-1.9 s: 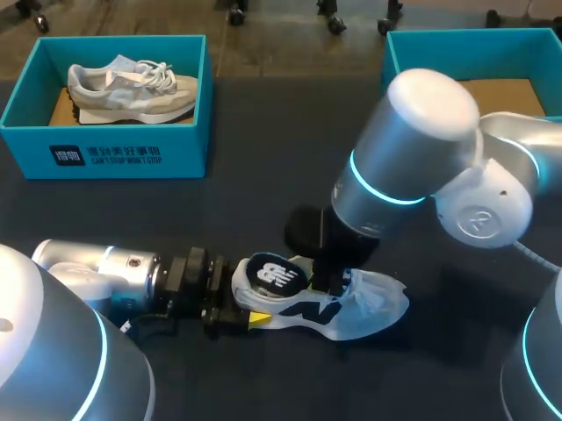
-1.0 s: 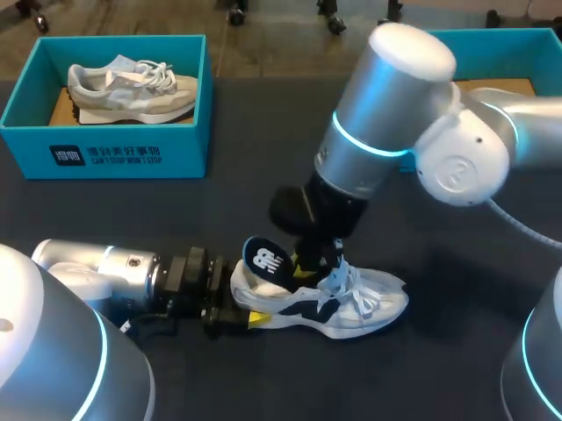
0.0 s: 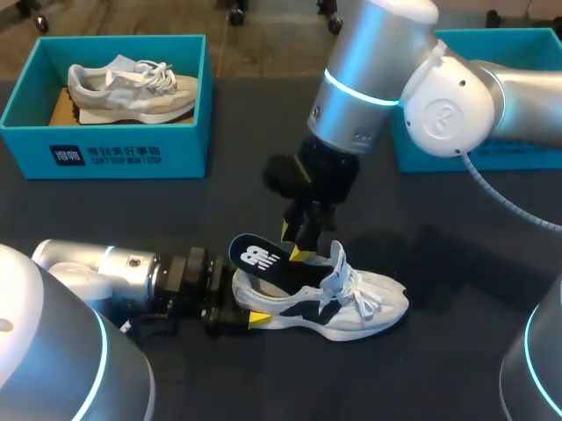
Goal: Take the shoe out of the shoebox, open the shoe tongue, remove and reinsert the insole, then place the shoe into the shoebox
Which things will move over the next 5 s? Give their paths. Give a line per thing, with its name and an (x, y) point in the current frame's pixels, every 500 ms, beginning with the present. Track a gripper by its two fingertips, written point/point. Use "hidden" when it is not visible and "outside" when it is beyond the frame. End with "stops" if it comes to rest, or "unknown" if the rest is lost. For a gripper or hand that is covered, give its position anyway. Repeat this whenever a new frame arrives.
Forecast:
black insole with blue underside: (302, 280) (301, 279) (300, 279) (299, 279) (299, 279) (299, 279) (299, 279) (299, 279) (299, 278) (290, 272) (274, 259)
robot's right gripper: (295, 260)/(288, 244) (294, 258)/(290, 247) (287, 255)/(286, 252) (284, 253)/(282, 250) (288, 260)/(282, 250) (279, 260)/(273, 253) (274, 268)/(269, 262) (275, 275)/(270, 270) (275, 276)/(274, 275) (261, 265)/(260, 264) (244, 251)/(244, 250)

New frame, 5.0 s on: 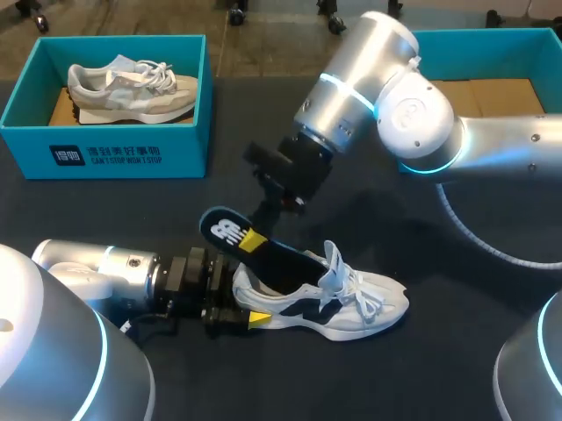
black insole with blue underside: (274, 259) (278, 209) (294, 191) (309, 172) (337, 153) (357, 152) (372, 147) (375, 146) (384, 151) stops
robot's left gripper: (274, 281)/(270, 316) (274, 281)/(270, 316) (274, 281)/(270, 316) (274, 281)/(270, 316) (274, 281)/(270, 316) (274, 281)/(270, 316) (274, 281)/(270, 316) (274, 281)/(270, 316) (274, 281)/(270, 316) (271, 280)/(266, 319) (257, 279)/(251, 318)
robot's right gripper: (244, 251)/(244, 250) (253, 200)/(252, 199) (248, 179)/(247, 179) (292, 155)/(291, 155) (310, 130)/(310, 130) (344, 137)/(343, 136) (358, 118)/(358, 117) (363, 118)/(363, 117) (374, 122)/(373, 121) stops

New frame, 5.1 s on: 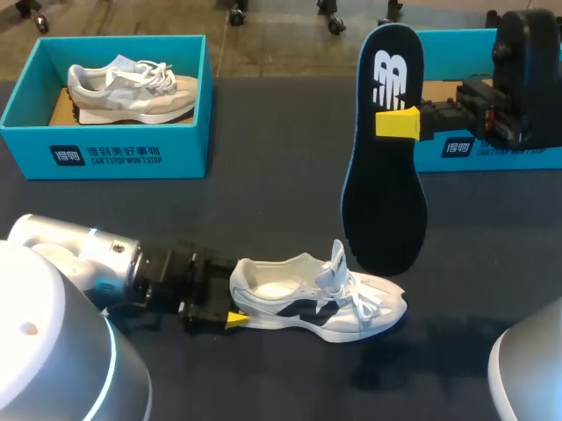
robot's left gripper: (253, 279)/(247, 318) (230, 270)/(222, 311) (227, 266)/(217, 308) (224, 255)/(215, 299) (230, 248)/(222, 292) (233, 255)/(228, 299) (251, 234)/(243, 277) (277, 235)/(271, 279) (296, 244)/(294, 287) (304, 257)/(303, 285) (302, 269)/(302, 270)

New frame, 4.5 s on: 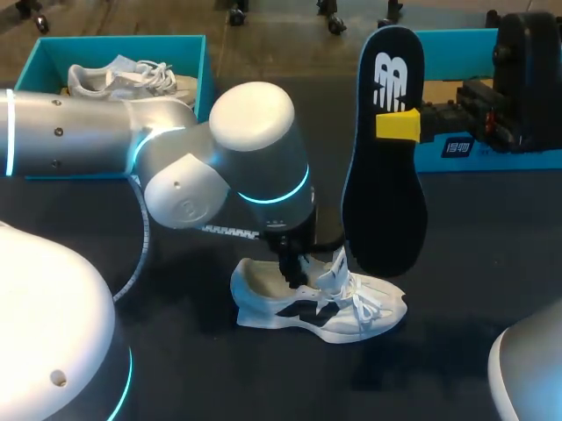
white sneaker with black logo: (318, 300) (313, 297) (307, 294) (302, 291) (284, 291) (271, 293) (275, 305) (281, 312) (286, 313) stops
robot's left gripper: (304, 257)/(303, 285) (302, 269)/(302, 270) (302, 263)/(301, 264) (293, 257)/(292, 257) (286, 252)/(285, 252) (276, 263)/(275, 263) (288, 284)/(287, 284) (294, 290)/(293, 290) (300, 290)/(299, 290) (313, 289)/(305, 289) (341, 251)/(298, 263)

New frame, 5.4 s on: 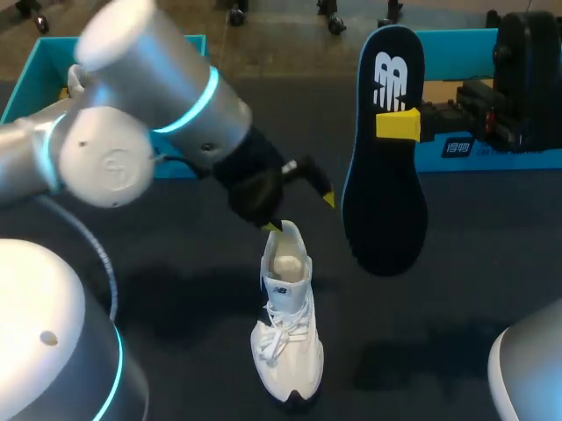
black insole with blue underside: (385, 154) (385, 154) (385, 154) (385, 145) (385, 131) (378, 129) (375, 128) (376, 126) (360, 133) (345, 139) (332, 143)
robot's left gripper: (329, 205)/(284, 228) (303, 183)/(267, 215) (295, 162)/(274, 200) (287, 149)/(276, 189) (280, 141)/(276, 184) (281, 136)/(276, 179) (280, 136)/(276, 179) (280, 136)/(276, 178) (267, 117)/(270, 157) (268, 115)/(270, 155) (275, 114)/(277, 153)
robot's right gripper: (376, 126)/(375, 125) (376, 126)/(375, 125) (376, 126)/(375, 125) (378, 125)/(377, 124) (378, 93)/(378, 93) (367, 88)/(366, 88) (368, 87)/(368, 88) (368, 84)/(367, 85) (357, 89)/(357, 90) (346, 90)/(346, 91) (325, 100)/(325, 101)

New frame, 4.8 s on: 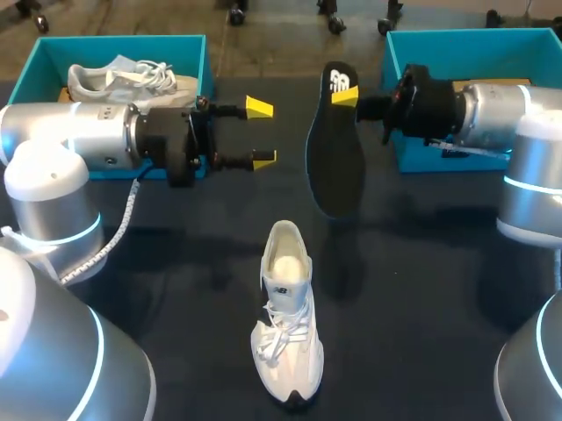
black insole with blue underside: (335, 143) (328, 143) (321, 144) (321, 144) (321, 143) (323, 139) (325, 135) (318, 137) (299, 140) (287, 132) (281, 118)
robot's left gripper: (272, 115)/(275, 155) (278, 113)/(280, 152) (303, 112)/(302, 150) (316, 113)/(314, 142) (318, 117)/(316, 133) (323, 118)/(322, 129) (323, 122)/(323, 124) (319, 128)/(319, 130) (296, 129)/(296, 130) (287, 130)/(287, 132) (277, 121)/(277, 123)
robot's right gripper: (331, 101)/(331, 102) (323, 100)/(322, 101) (313, 104)/(313, 105) (314, 104)/(314, 105) (314, 104)/(313, 105) (314, 104)/(313, 105) (314, 103)/(313, 105) (319, 97)/(317, 113) (345, 92)/(340, 133) stops

